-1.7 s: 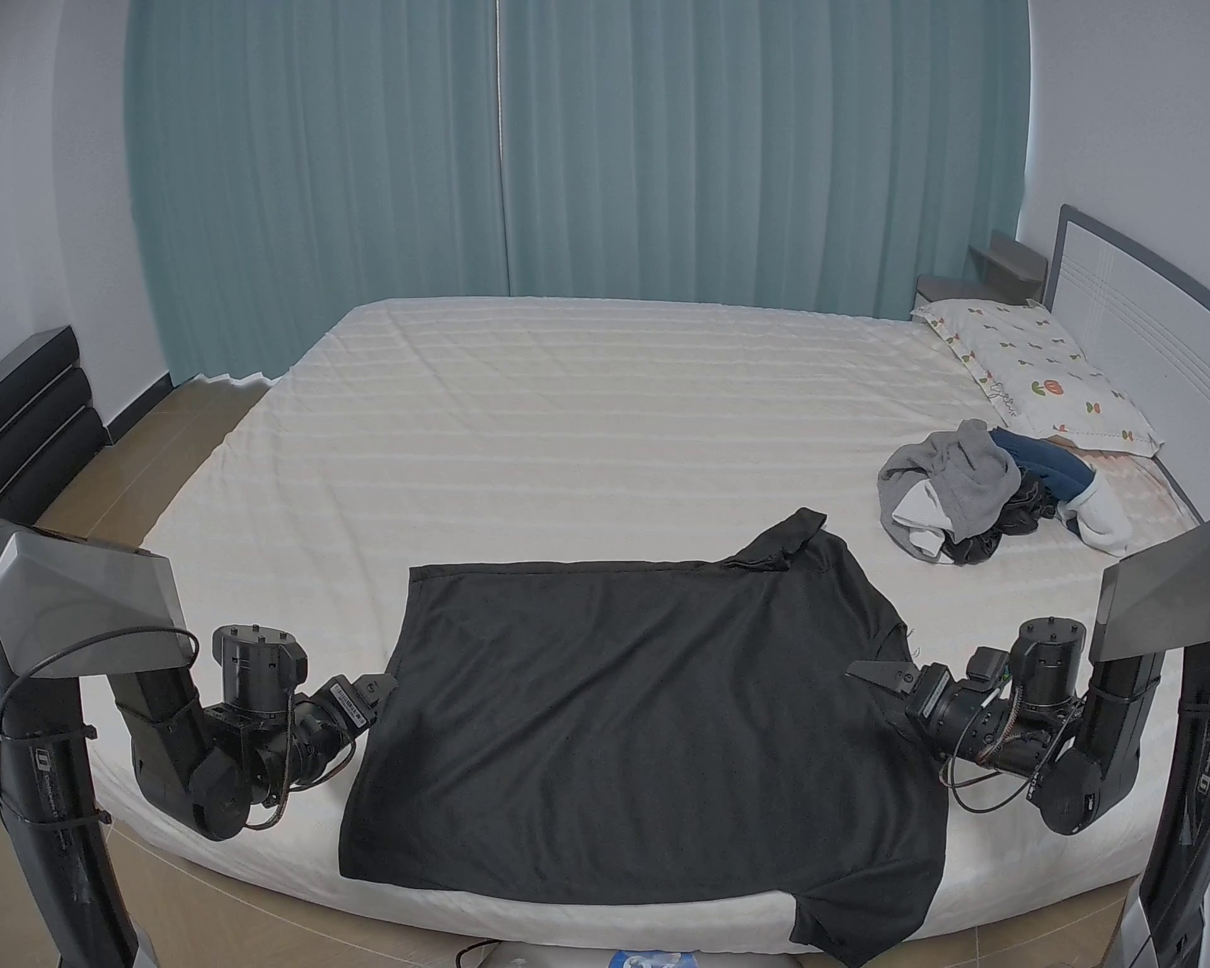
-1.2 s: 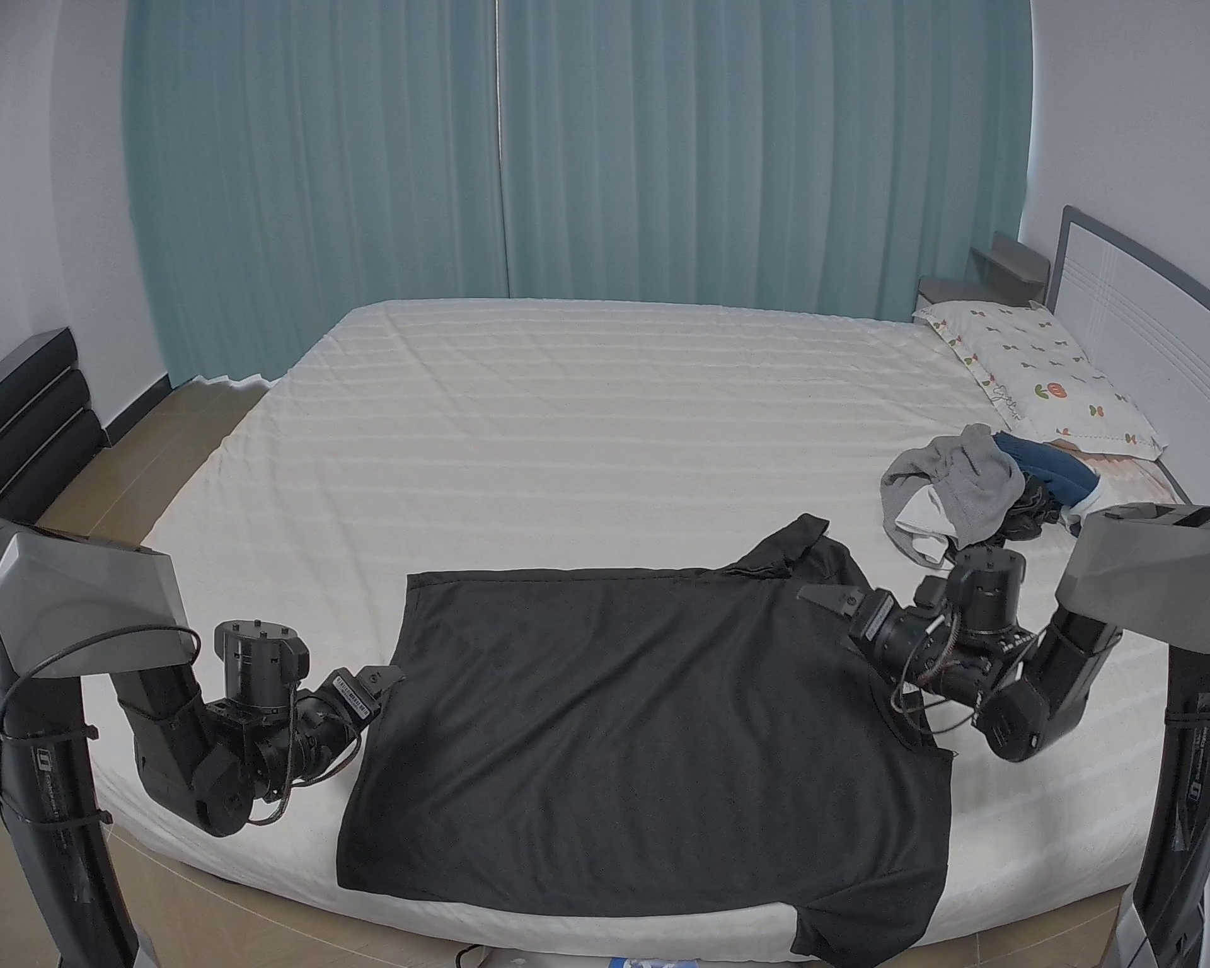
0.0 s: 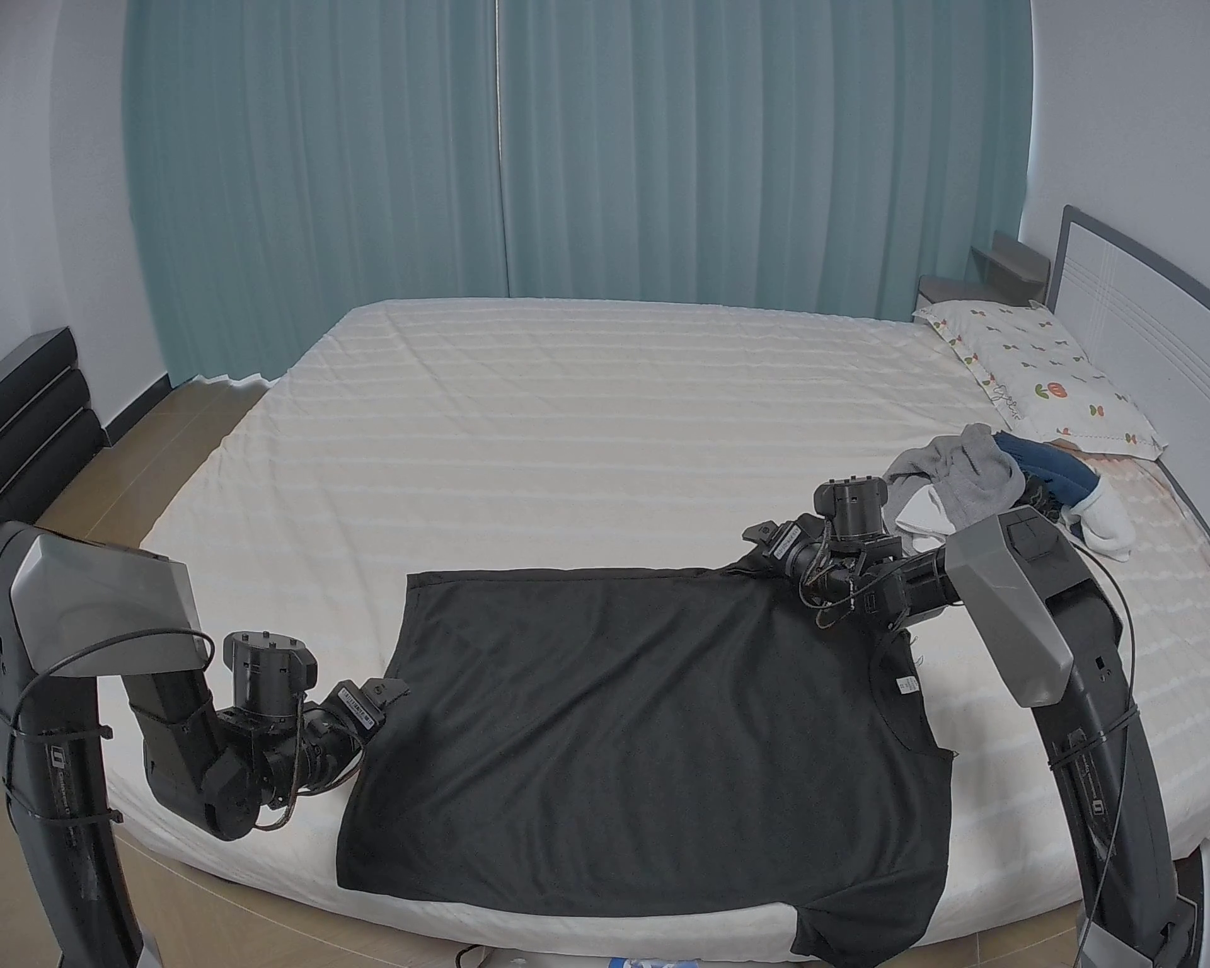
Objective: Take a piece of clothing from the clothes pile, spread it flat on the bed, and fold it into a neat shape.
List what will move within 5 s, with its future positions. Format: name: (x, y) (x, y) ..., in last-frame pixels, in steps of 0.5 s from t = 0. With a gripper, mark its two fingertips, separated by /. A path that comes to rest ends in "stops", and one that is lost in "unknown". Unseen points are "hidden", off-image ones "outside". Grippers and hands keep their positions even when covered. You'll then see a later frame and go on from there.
robot's left gripper: (354, 743)/(404, 687) (353, 744)/(403, 688) (352, 743)/(402, 687) (353, 744)/(403, 688) (353, 746)/(404, 690) (354, 747)/(404, 692) (354, 746)/(404, 691) (354, 746)/(404, 691) (353, 745)/(404, 690) (349, 733)/(396, 675) (342, 665)/(384, 603)
robot's right gripper: (753, 527)/(799, 574) (746, 538)/(793, 584) (717, 466)/(761, 506) (730, 475)/(780, 505) (756, 490)/(806, 520) (813, 490)/(859, 524) (812, 527)/(853, 553) (848, 530)/(851, 532) (870, 520)/(873, 522) (874, 521)/(883, 527) (861, 512)/(907, 548)

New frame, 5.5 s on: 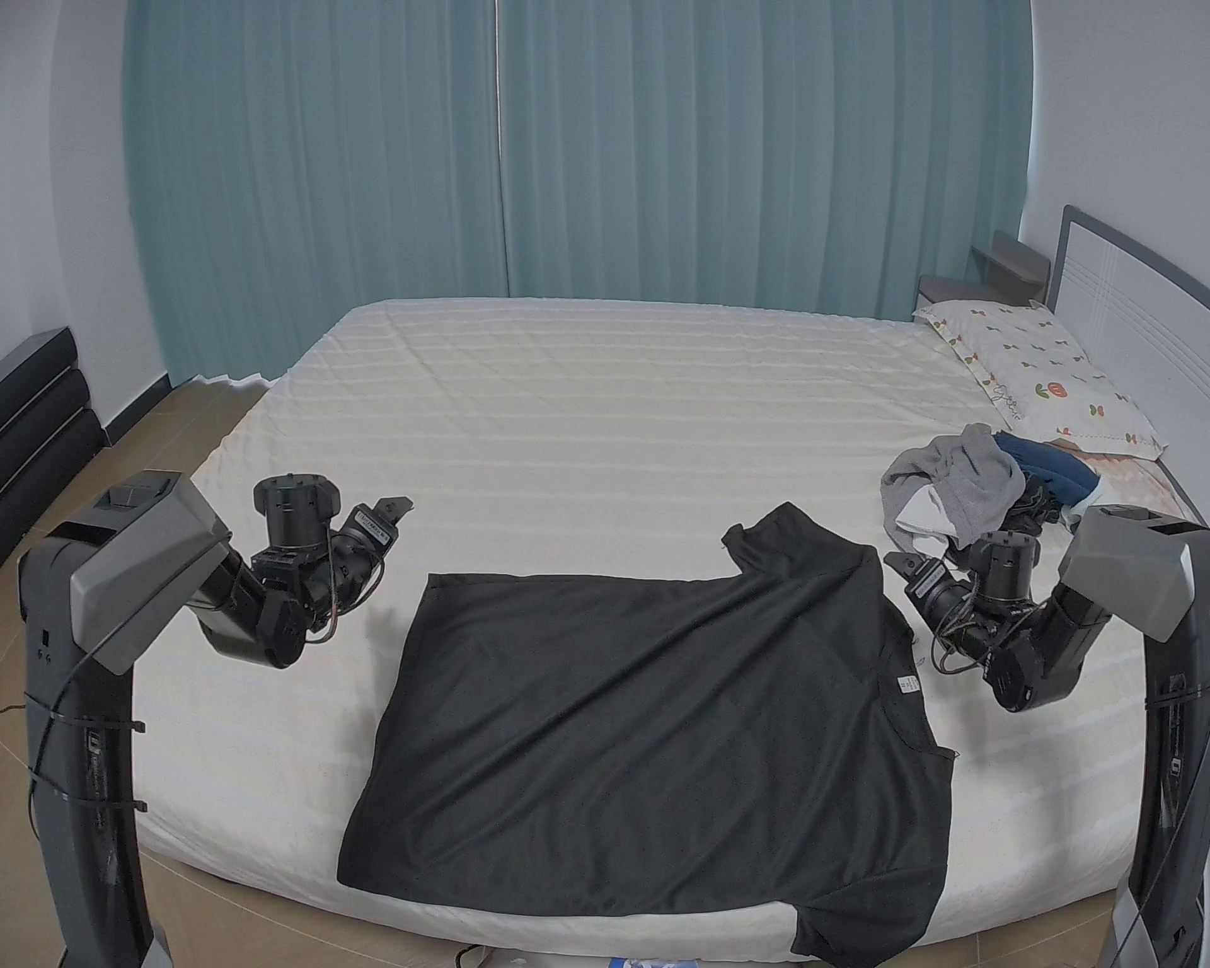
black T-shirt: (679, 737) (679, 737) (679, 737) (678, 737) (674, 736) (671, 734) (669, 734) (669, 734) (669, 734) (669, 712) (669, 675)
robot's left gripper: (367, 565)/(407, 505) (417, 584)/(460, 530) (414, 593)/(460, 544) (435, 581)/(444, 571) (415, 557)/(417, 554) (397, 557)/(399, 554) (389, 557)/(391, 554) (372, 578)/(407, 535) (363, 600)/(402, 541) (361, 683)/(407, 619) (369, 760)/(418, 700)
robot's right gripper: (892, 551)/(927, 603) (917, 578)/(928, 646) (906, 596)/(918, 663) (905, 597)/(917, 664) (904, 600)/(917, 666) (903, 601)/(916, 667) (903, 601)/(916, 667) (904, 601)/(917, 667) (912, 593)/(924, 660) (898, 643)/(931, 695) (881, 733)/(916, 778)

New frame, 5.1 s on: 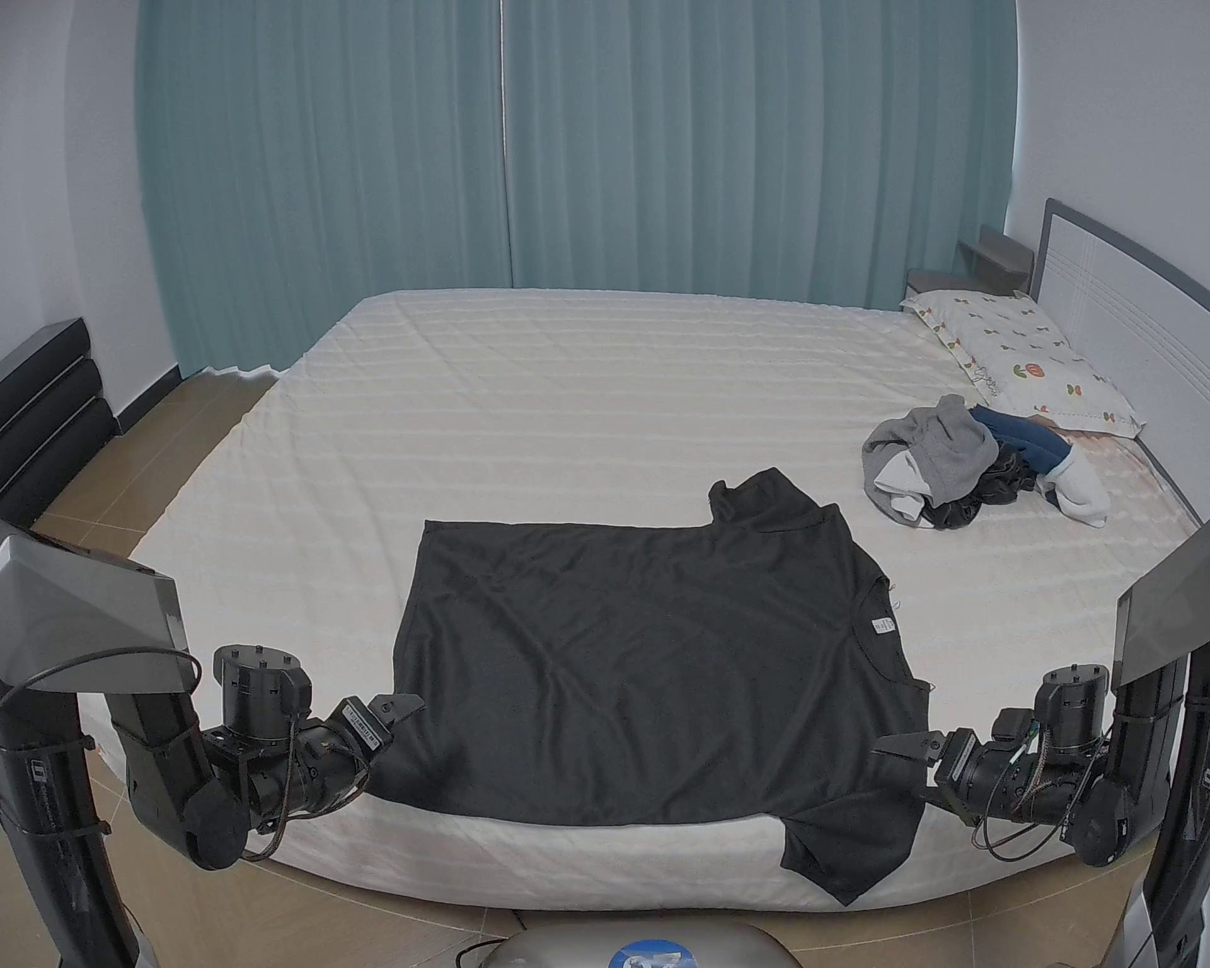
robot's left gripper: (368, 759)/(418, 702) (355, 744)/(407, 696) (349, 739)/(410, 706) (367, 756)/(434, 734) (366, 759)/(432, 738) (384, 760)/(388, 758) (378, 755)/(381, 753) (378, 744)/(381, 742) stops
robot's right gripper: (881, 737)/(916, 781) (874, 745)/(911, 789) (857, 768)/(897, 809) (855, 774)/(895, 815) (855, 774)/(895, 815) (855, 775)/(895, 816) (867, 729)/(913, 763) (877, 735)/(929, 760) (891, 754)/(911, 762) (891, 707)/(895, 709) (883, 685)/(898, 695)

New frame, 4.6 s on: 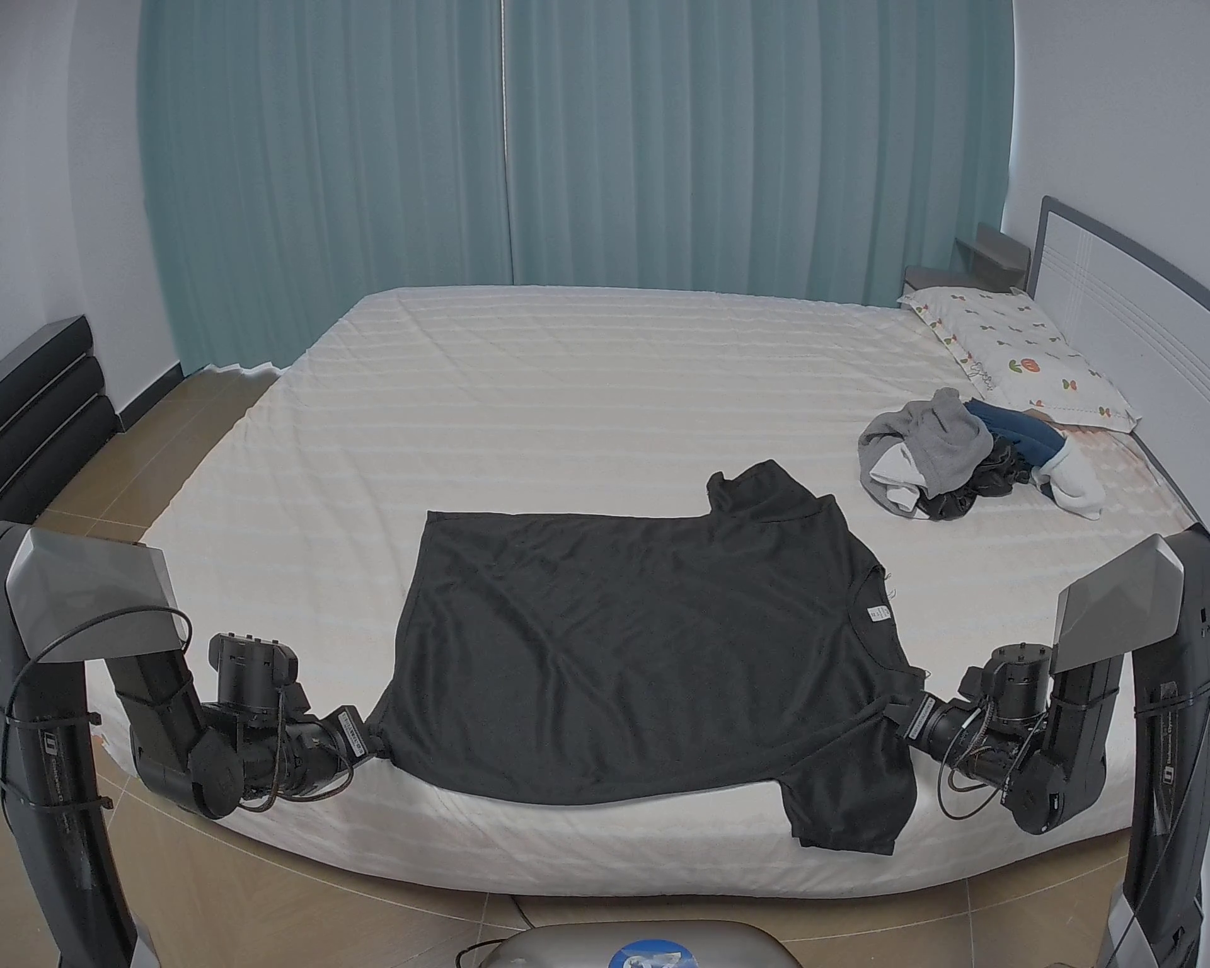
black T-shirt: (669, 648) (669, 647) (669, 647) (669, 647) (669, 647) (670, 648) (671, 653) (671, 659) (671, 675) (671, 691) (671, 698)
robot's left gripper: (378, 745)/(382, 742) (379, 745)/(382, 743) (378, 745)/(382, 743) (378, 745)/(382, 743) (379, 746)/(382, 744) (377, 745)/(381, 743) (366, 767)/(370, 766) (354, 787)/(358, 787) (347, 818)/(351, 818) (343, 838)/(347, 839) (338, 855)/(342, 856)
robot's right gripper: (892, 702)/(895, 704) (872, 681)/(904, 702) (895, 691)/(933, 722) (878, 749)/(921, 765) (879, 766)/(896, 771) (905, 781)/(908, 782) (924, 795)/(926, 796) (935, 802)/(938, 802) (943, 825)/(945, 824) (950, 847)/(953, 847) (954, 852)/(957, 851)

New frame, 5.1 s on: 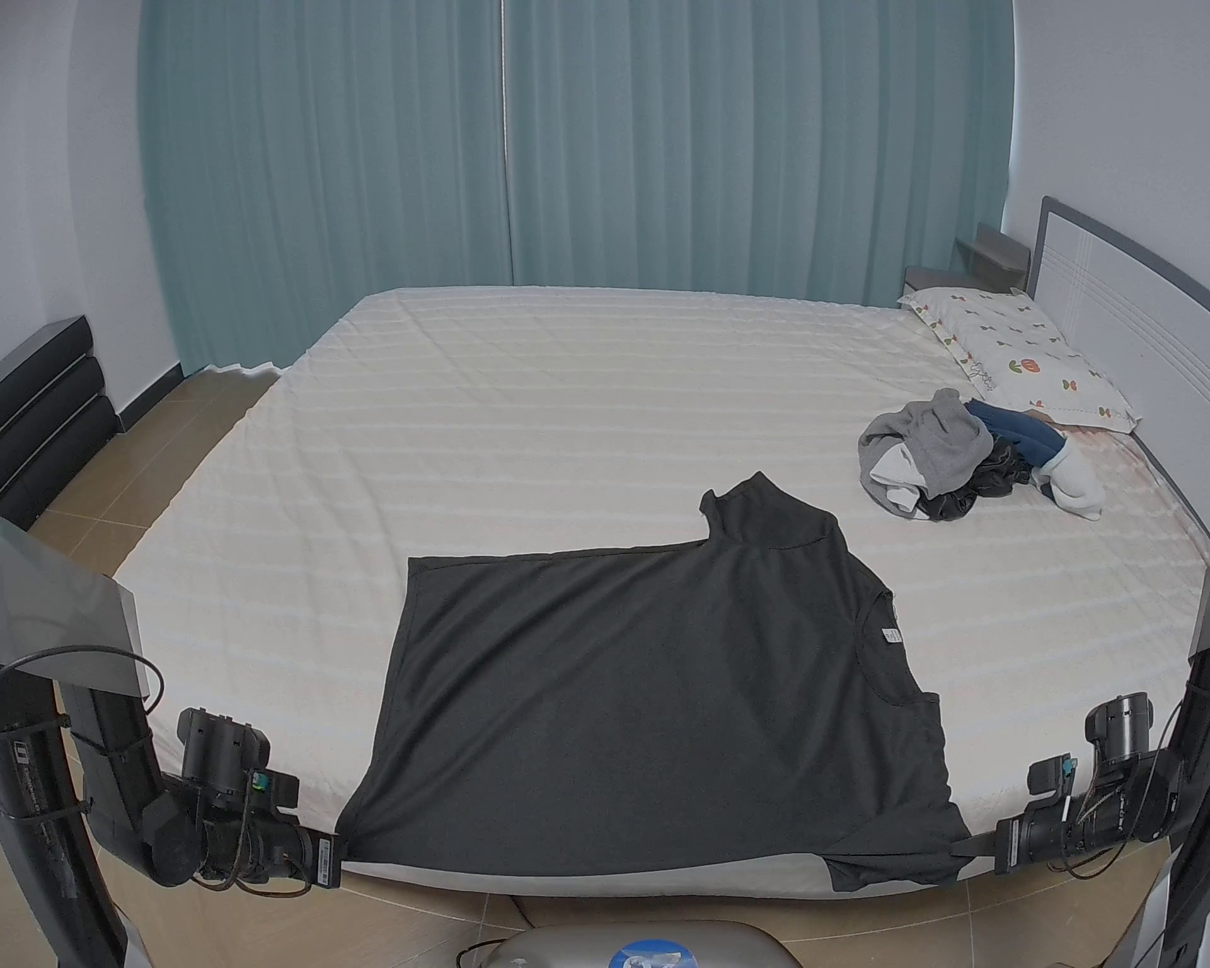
black T-shirt: (671, 700) (671, 681) (671, 676) (671, 671) (671, 667) stops
robot's left gripper: (338, 847)/(342, 848) (345, 748)/(349, 747) (337, 694)/(340, 691) (314, 754)/(319, 753) (333, 692)/(337, 690) (373, 670)/(376, 667) (377, 678)/(379, 675) (378, 668)/(380, 665) (361, 696)/(406, 639) (359, 700)/(397, 636) (354, 691)/(387, 623)
robot's right gripper: (955, 843)/(958, 842) (956, 763)/(958, 763) (949, 707)/(951, 708) (961, 739)/(963, 740) (952, 698)/(954, 699) (907, 679)/(910, 681) (909, 654)/(912, 655) (906, 659)/(908, 661) (884, 658)/(909, 677) (902, 639)/(932, 685) (854, 709)/(892, 750)

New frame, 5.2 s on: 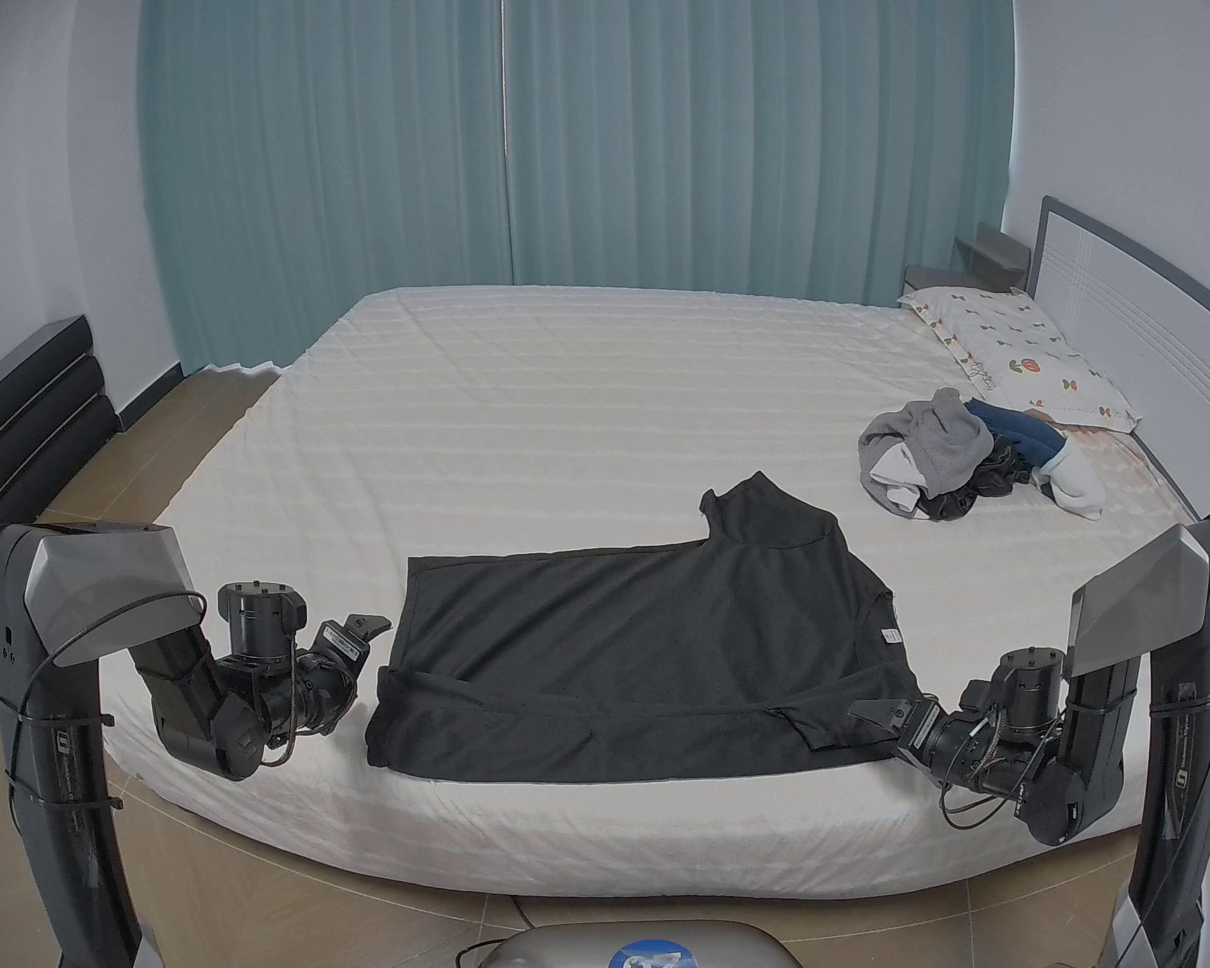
robot's right gripper: (858, 699)/(898, 741) (871, 666)/(909, 709) (848, 631)/(882, 675) (856, 631)/(887, 676) (866, 642)/(901, 691) (859, 681)/(899, 729) (858, 682)/(900, 730) (862, 691)/(882, 712) (879, 685)/(881, 688) (883, 659)/(885, 662) (876, 685)/(902, 710)

